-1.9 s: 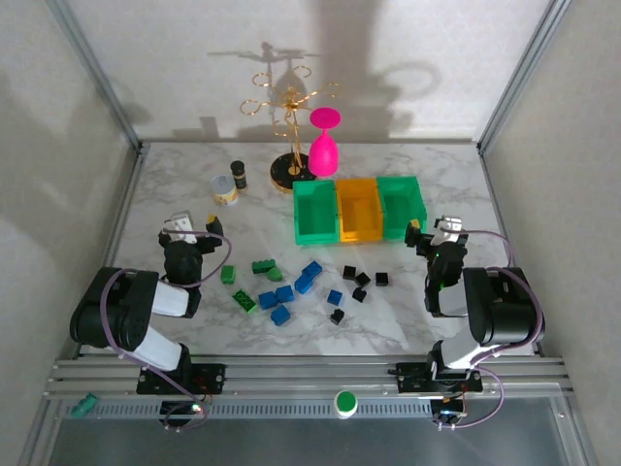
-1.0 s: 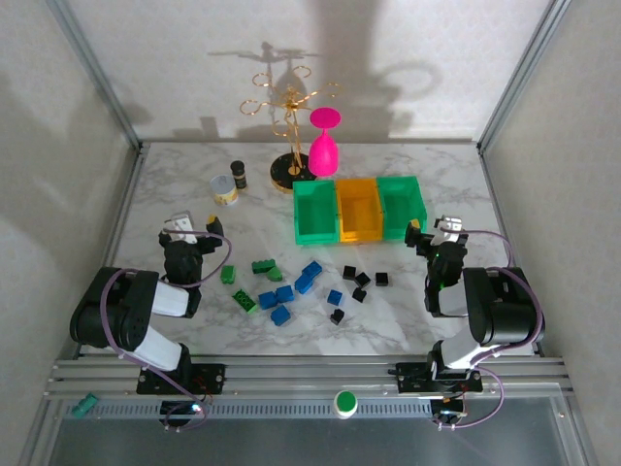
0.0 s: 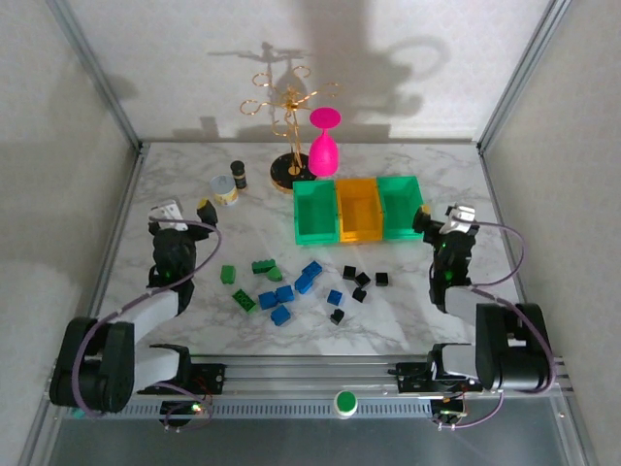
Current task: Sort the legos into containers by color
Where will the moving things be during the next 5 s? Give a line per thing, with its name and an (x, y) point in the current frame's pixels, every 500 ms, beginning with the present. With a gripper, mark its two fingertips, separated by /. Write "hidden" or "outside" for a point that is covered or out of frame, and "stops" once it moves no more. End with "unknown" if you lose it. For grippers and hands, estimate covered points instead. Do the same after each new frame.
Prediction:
robot's left gripper: (167, 210)/(201, 200) (165, 212)/(190, 194) (194, 224)/(219, 211) (233, 247)/(259, 243) (258, 266)/(285, 266) (267, 270)/(295, 272) (267, 269)/(296, 270) (265, 268)/(294, 269) (261, 263)/(291, 263) (237, 244)/(268, 240) (228, 240)/(259, 232)
robot's right gripper: (428, 207)/(461, 216) (430, 203)/(458, 217) (400, 224)/(429, 236) (358, 255)/(389, 261) (353, 286)/(379, 290) (351, 288)/(371, 294) (356, 288)/(370, 292) (357, 289)/(369, 292) (355, 278)/(365, 281) (324, 224)/(334, 225) (307, 208)/(318, 209)

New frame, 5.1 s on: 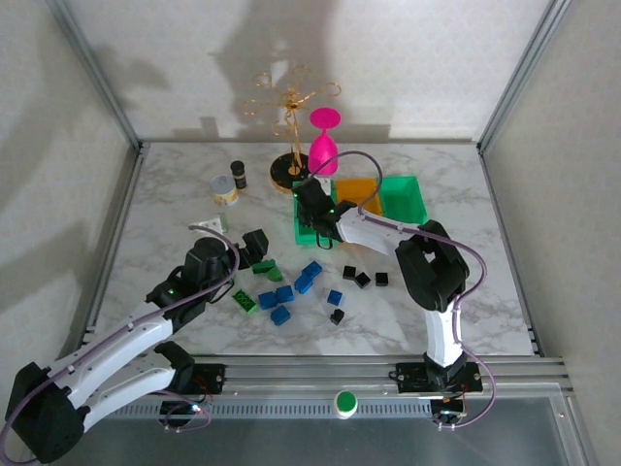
robot's left gripper: (229, 239)/(259, 231) (229, 239)/(259, 231) (230, 237)/(260, 229) (234, 235)/(263, 228) (253, 244)/(281, 241) (270, 255)/(298, 253) (275, 260)/(304, 258) (274, 260)/(303, 258) (274, 260)/(303, 258) (269, 248)/(300, 247) (243, 234)/(273, 227)
robot's right gripper: (307, 210)/(317, 210) (307, 212)/(318, 212) (306, 209)/(319, 209) (309, 199)/(325, 199) (346, 231)/(366, 233) (369, 265)/(389, 270) (374, 273)/(393, 279) (379, 275)/(393, 280) (382, 275)/(391, 278) (360, 240)/(369, 242) (318, 210)/(327, 211)

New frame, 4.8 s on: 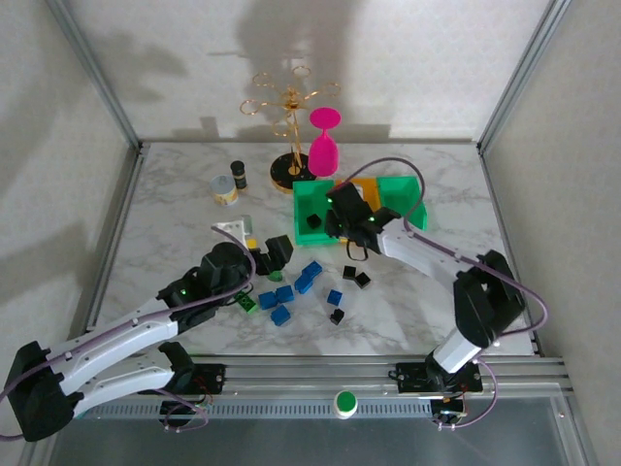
robot's left gripper: (256, 240)/(286, 236) (236, 231)/(266, 223) (232, 229)/(261, 219) (234, 229)/(262, 220) (234, 228)/(262, 219) (251, 241)/(279, 235) (272, 254)/(299, 251) (270, 253)/(298, 250) stops
robot's right gripper: (332, 222)/(341, 223) (308, 203)/(317, 203) (312, 202)/(321, 202) (309, 201)/(321, 201) (308, 194)/(322, 194) (333, 222)/(350, 223) (358, 273)/(377, 275) (357, 286)/(376, 287) (361, 274)/(378, 276) (366, 273)/(377, 274) (360, 255)/(370, 255)

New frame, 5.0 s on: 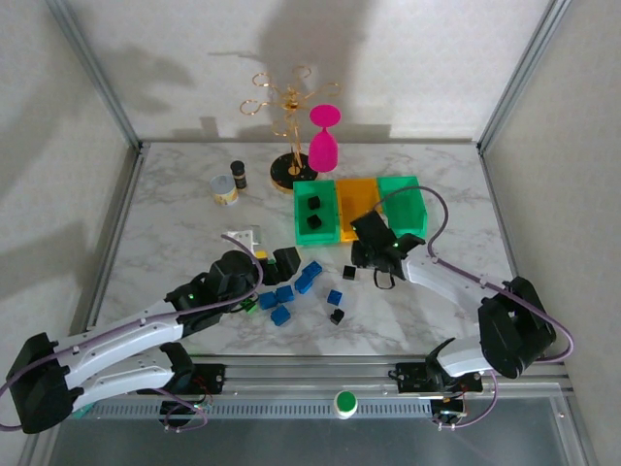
robot's left gripper: (266, 252)/(295, 249) (245, 241)/(274, 234) (230, 236)/(259, 225) (229, 236)/(257, 225) (229, 235)/(257, 224) (228, 233)/(255, 223) (235, 239)/(262, 230) (253, 253)/(279, 246) stops
robot's right gripper: (359, 254)/(369, 255) (323, 222)/(333, 221) (310, 207)/(319, 207) (308, 206)/(318, 206) (307, 207)/(319, 207) (309, 199)/(323, 199) (331, 222)/(347, 223) (343, 263)/(362, 262) (341, 271)/(359, 271) (346, 271)/(357, 271) (338, 256)/(348, 256)

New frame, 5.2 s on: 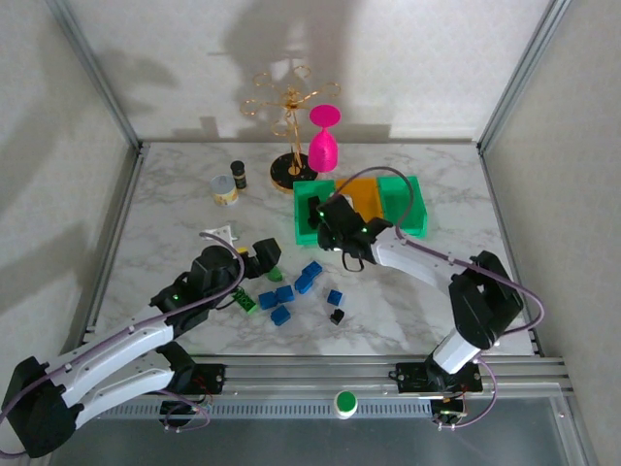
robot's left gripper: (246, 248)/(274, 240) (231, 238)/(258, 227) (229, 238)/(255, 226) (229, 237)/(256, 226) (235, 238)/(261, 229) (250, 260)/(276, 254) (246, 267)/(272, 260) (245, 268)/(271, 261) (244, 268)/(270, 261) (242, 268)/(269, 260) (246, 253)/(274, 246)
robot's right gripper: (325, 235)/(335, 235) (313, 210)/(323, 210) (306, 206)/(317, 206) (305, 205)/(319, 204) (320, 215)/(335, 215) (335, 277)/(353, 275) (330, 313)/(351, 309) (335, 317)/(354, 313) (343, 310)/(356, 308) (342, 304)/(353, 303) (325, 235)/(336, 235)

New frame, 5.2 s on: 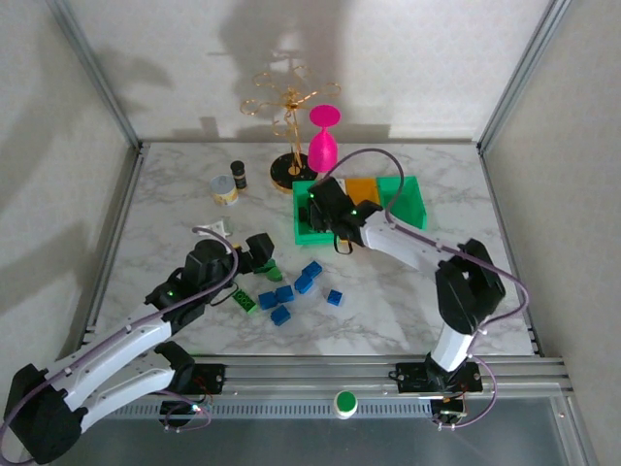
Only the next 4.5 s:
robot's left gripper: (240, 245)/(267, 236) (234, 239)/(261, 228) (232, 238)/(259, 228) (233, 237)/(259, 227) (249, 255)/(276, 252) (252, 269)/(278, 265) (252, 270)/(278, 266) (252, 271)/(279, 266) (258, 252)/(285, 246) (261, 238)/(289, 232)
robot's right gripper: (319, 216)/(330, 216) (310, 207)/(320, 206) (306, 207)/(320, 206) (310, 196)/(326, 195) (326, 264)/(348, 264) (326, 294)/(348, 296) (332, 298)/(347, 299) (335, 297)/(345, 298) (353, 240)/(364, 242) (350, 213)/(360, 214)

